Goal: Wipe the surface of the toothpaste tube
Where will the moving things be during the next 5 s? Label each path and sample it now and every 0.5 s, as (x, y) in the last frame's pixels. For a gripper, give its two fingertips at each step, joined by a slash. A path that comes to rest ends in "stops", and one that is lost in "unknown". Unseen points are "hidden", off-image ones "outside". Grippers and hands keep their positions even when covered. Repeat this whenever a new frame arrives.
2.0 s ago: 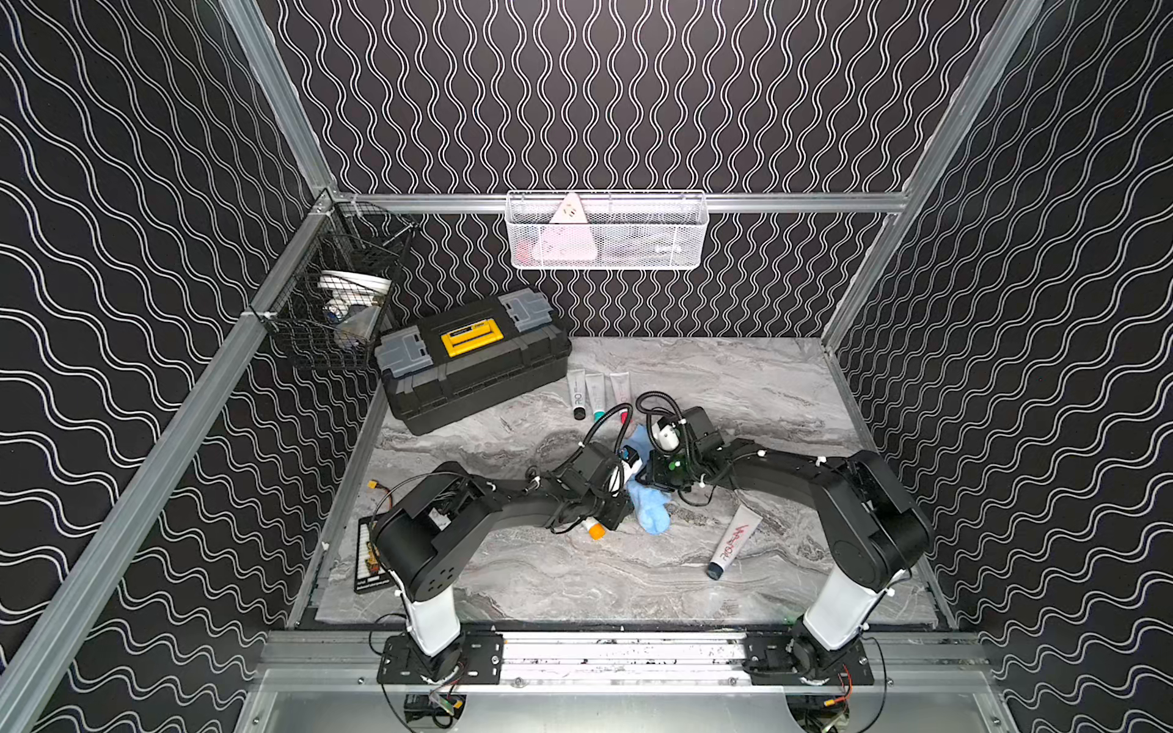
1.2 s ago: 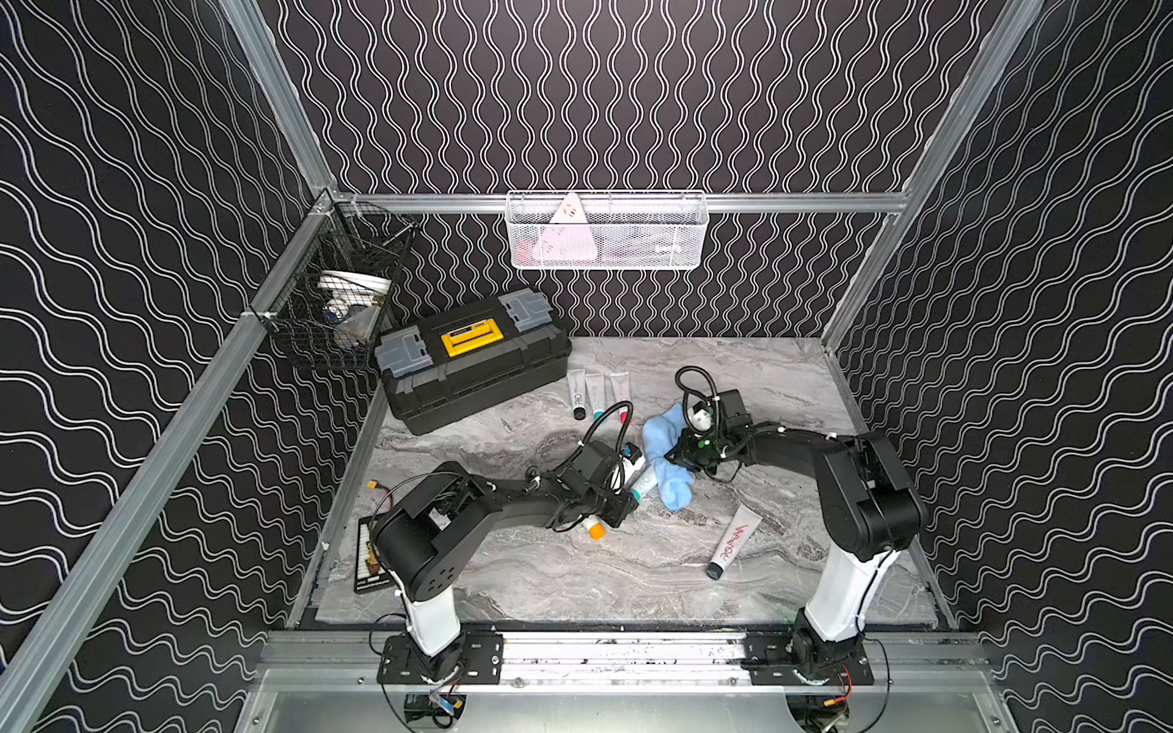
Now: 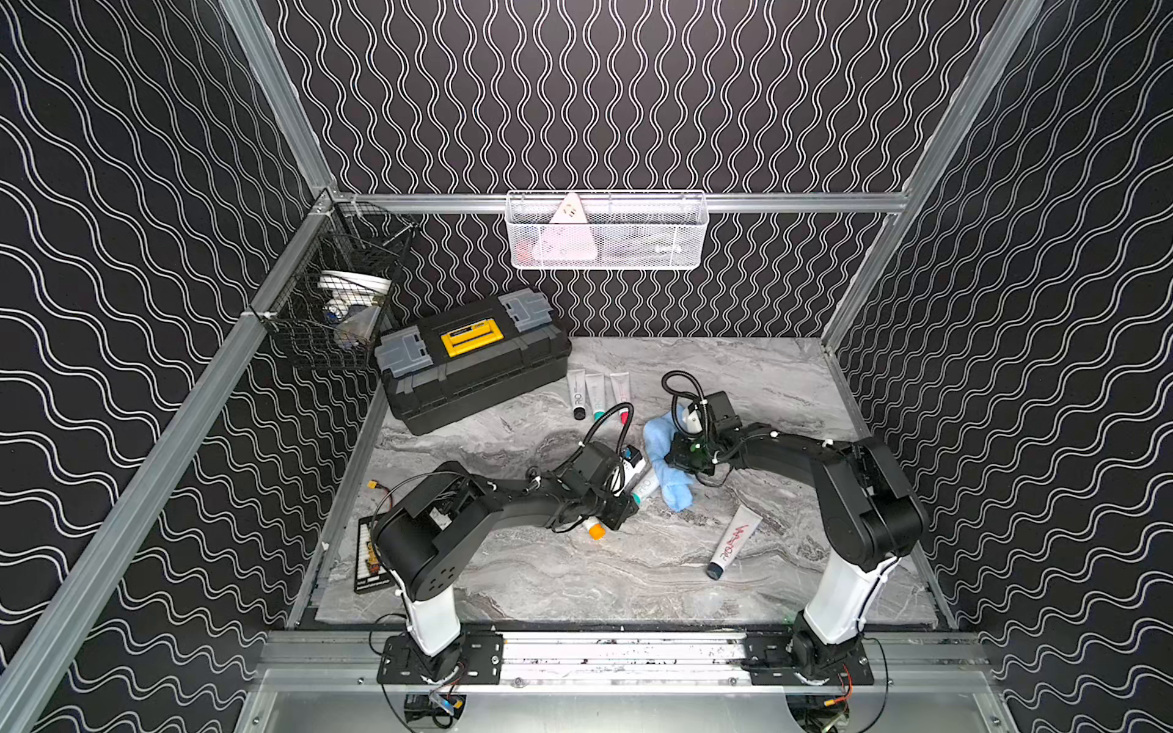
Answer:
blue cloth: (665, 462) (649, 480) (651, 480) (670, 456) (681, 450) (668, 460) (651, 476) (653, 472) (669, 460) (685, 451) (688, 452)
robot's right gripper: (665, 462)/(666, 463) (639, 482)/(640, 482) (644, 482)/(646, 483) (671, 462)/(672, 462) (682, 454)/(683, 455) (676, 464)/(677, 465) (639, 483)/(640, 483) (639, 482)/(640, 482) (670, 466)/(671, 466) (686, 456)/(687, 456) (690, 453)/(691, 454)

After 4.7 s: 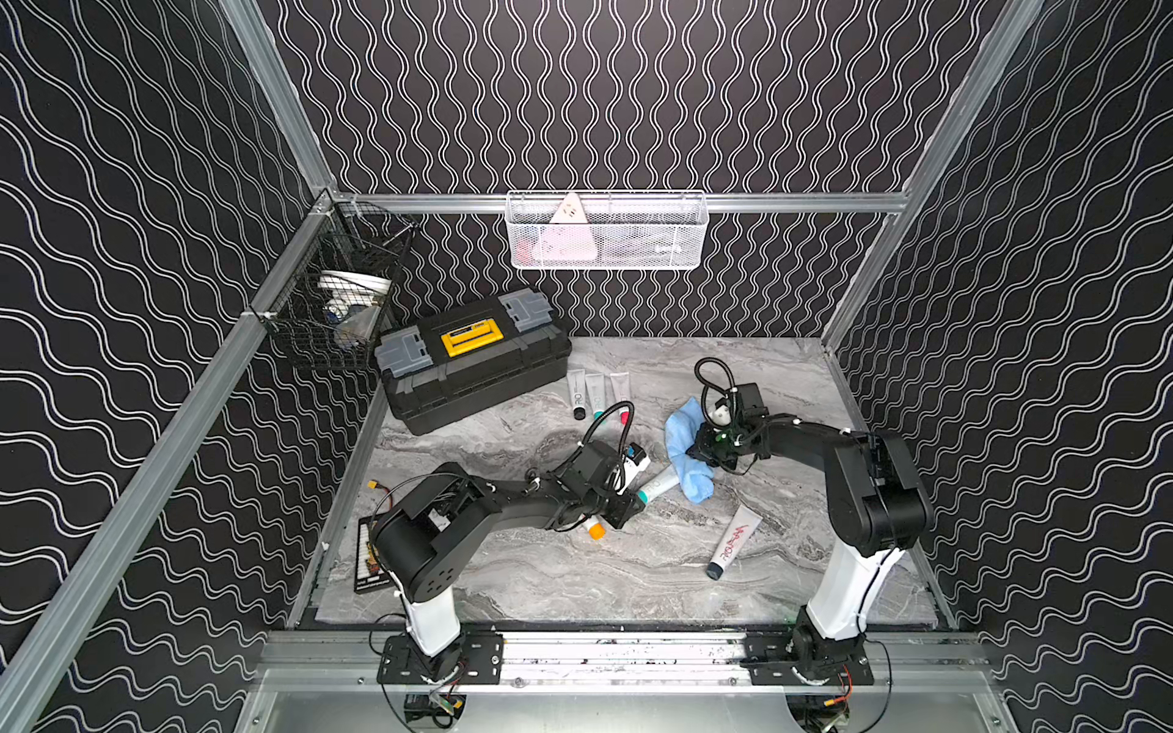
blue cloth: (689, 449) (688, 454) (667, 462) (651, 478) (674, 460) (699, 456) stops
toothpaste tube with teal cap: (660, 484) (660, 484) (658, 484) hidden (653, 469) hidden hidden (647, 396) stops
robot's left gripper: (635, 500)/(643, 507) (633, 500)/(641, 507) (631, 503)/(639, 509) (630, 503)/(639, 510) (633, 492)/(642, 497) (644, 467)/(655, 470) (652, 442)/(663, 441) (652, 424)/(663, 422) (647, 422)/(668, 418) (635, 407)/(659, 405) (579, 461)/(605, 460)
robot's right gripper: (688, 454)/(690, 454) (691, 454)/(693, 454) (664, 467)/(665, 468) (638, 480)/(639, 481) (671, 453)/(672, 453) (712, 442)/(713, 442) stops

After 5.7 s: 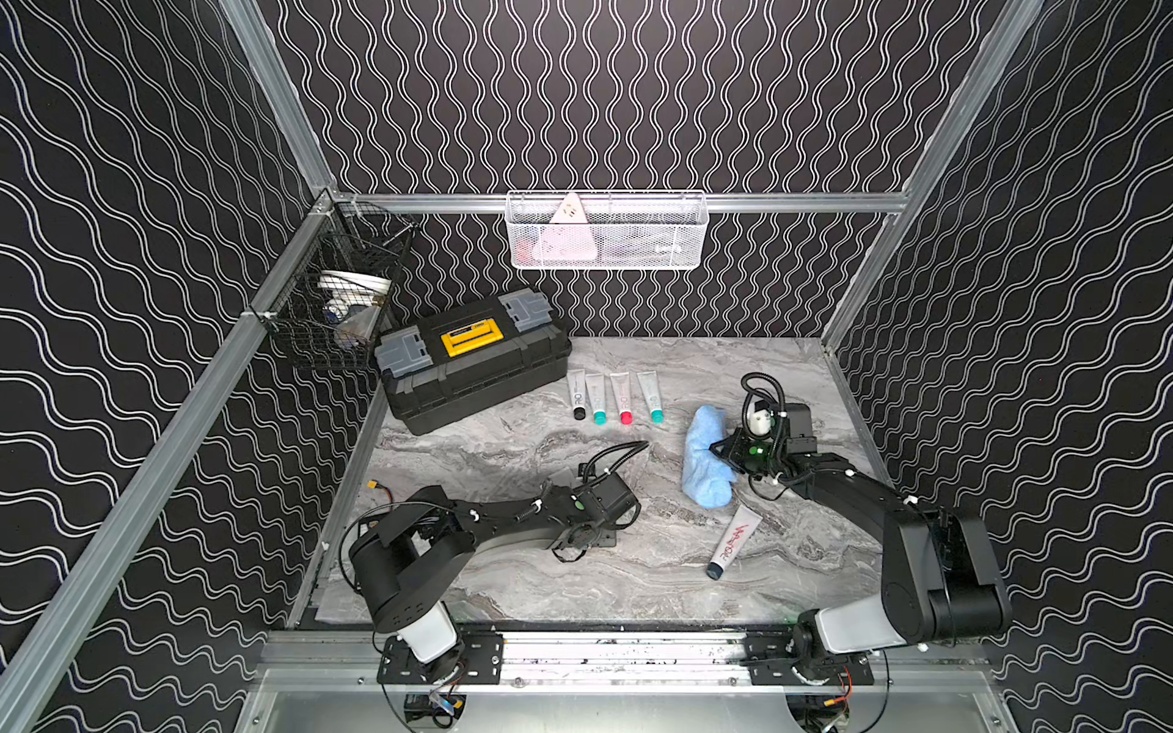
blue cloth: (707, 458) (709, 457) (711, 456) (716, 453) (717, 453) (717, 453) (717, 450) (706, 454) (690, 471) (677, 482) (664, 489)
robot's left gripper: (580, 530)/(607, 530) (581, 532)/(601, 530) (597, 530)/(611, 531) (634, 519)/(645, 528) stops
robot's right gripper: (711, 447)/(712, 448) (712, 447)/(713, 447) (714, 445)/(715, 446) (718, 444)/(719, 445) (717, 444)/(718, 445) (718, 443)/(719, 444) (719, 442)/(720, 442) (705, 438)/(706, 438) (692, 467)/(693, 467) (676, 486)/(677, 487) (645, 503)/(646, 503)

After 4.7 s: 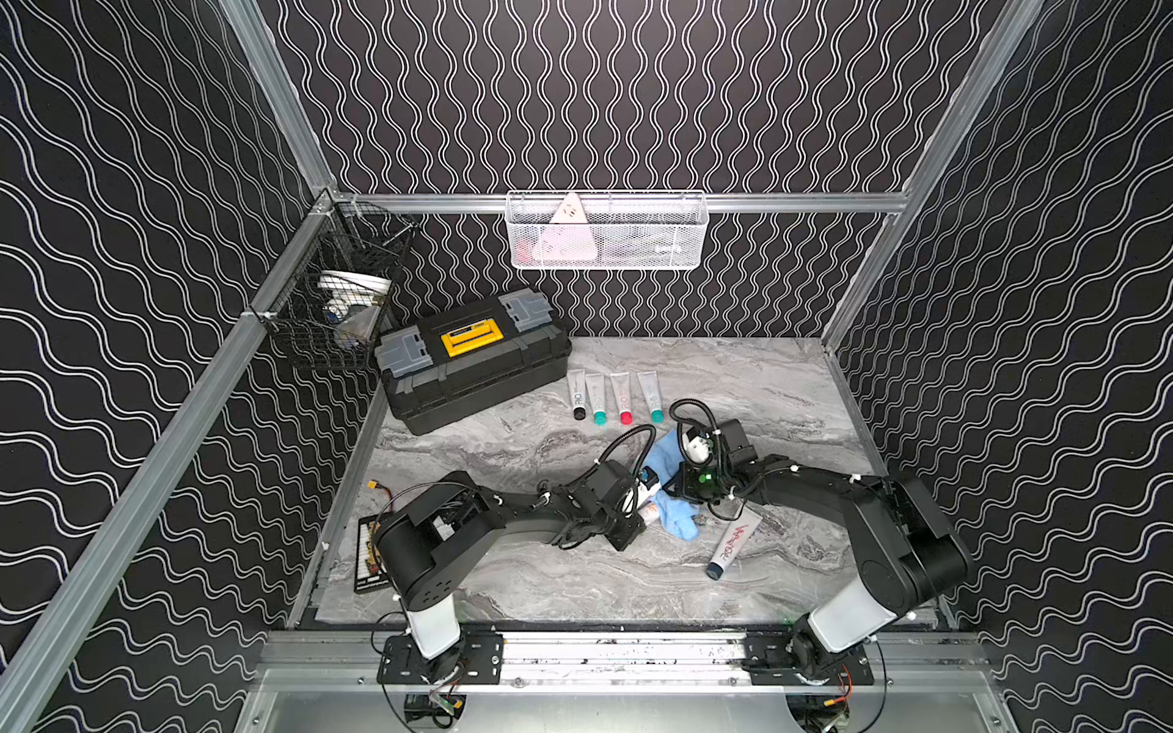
robot's right gripper: (664, 491)/(665, 491) (638, 507)/(639, 507) (654, 496)/(655, 496) (691, 481)/(692, 481) (684, 483)/(685, 483) (649, 499)/(650, 499) (645, 499)/(646, 499) (676, 483)/(677, 483) (691, 474)/(693, 475) (669, 484)/(671, 484) (641, 497)/(642, 497)

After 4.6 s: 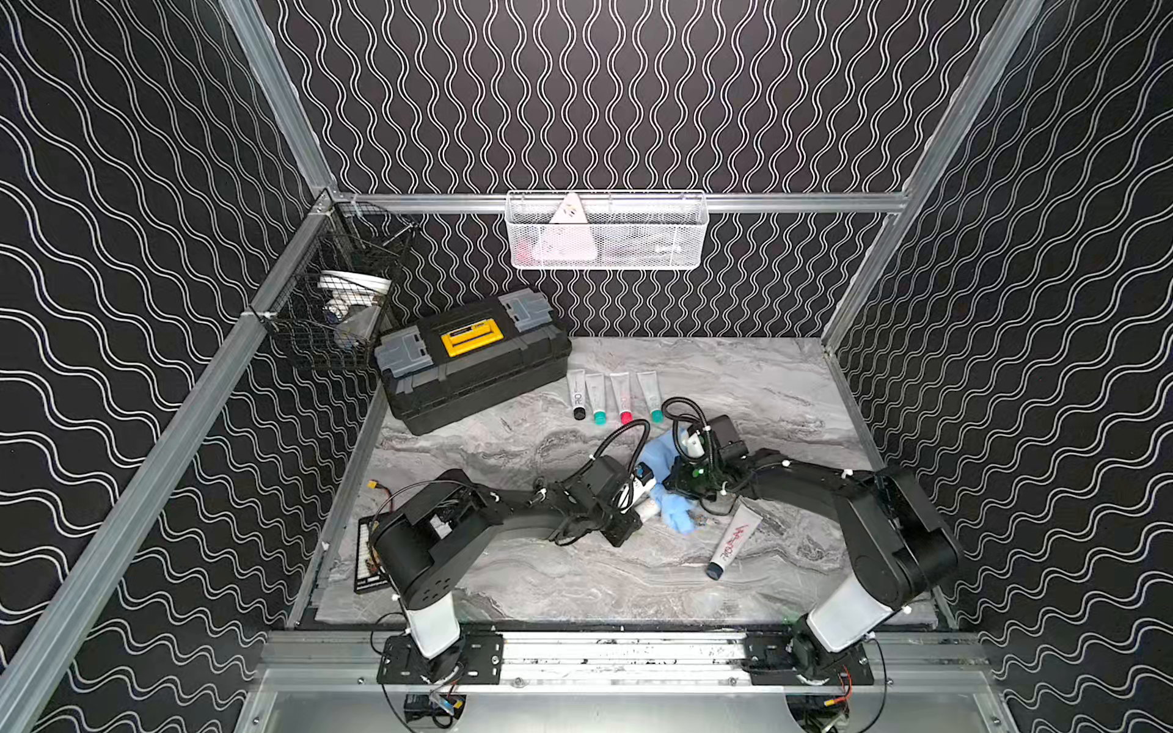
robot's right gripper: (664, 487)/(665, 487) (641, 497)/(642, 498) (643, 496)/(644, 496) (677, 482)/(678, 482) (683, 481)/(684, 482) (658, 495)/(659, 495) (639, 505)/(640, 505) (655, 499)/(656, 499) (690, 482)/(691, 482) (683, 485)/(685, 486) (647, 500)/(648, 500)

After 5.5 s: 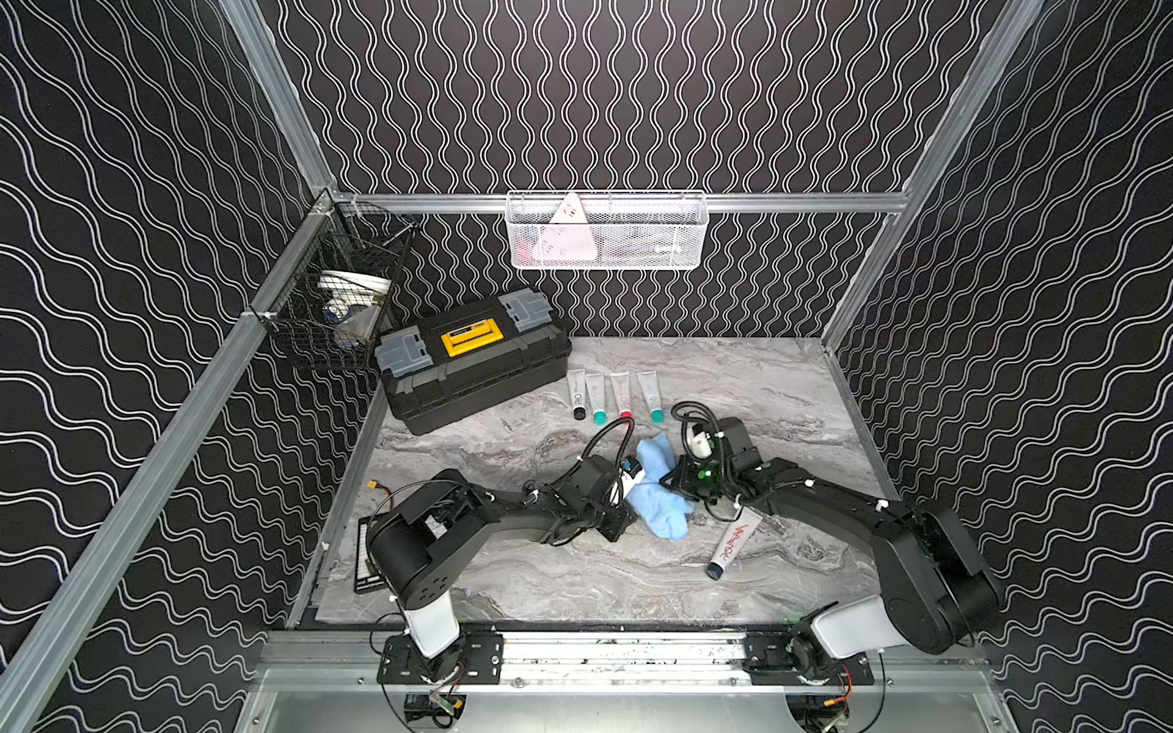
blue cloth: (656, 487) (718, 449) (757, 440) (761, 447) (759, 445) (756, 441) (749, 442) (740, 446) stops
toothpaste tube with orange cap: hidden (684, 465) (689, 442) hidden hidden (687, 403) stops
robot's left gripper: (626, 510)/(635, 518) (649, 494)/(660, 500) (674, 465)/(686, 468) (676, 432)/(688, 432) (680, 426)/(700, 425) (678, 422)/(699, 425) (663, 502)/(684, 515) (691, 565)/(712, 589) (706, 562)/(725, 584) (714, 567)/(722, 576) (676, 533)/(684, 541)
robot's right gripper: (661, 482)/(662, 483) (731, 424)/(732, 425) (763, 431)/(764, 431) (770, 440)/(771, 441) (768, 438)/(769, 439) (767, 431)/(768, 432) (753, 433)/(754, 434) (750, 435)/(751, 436) stops

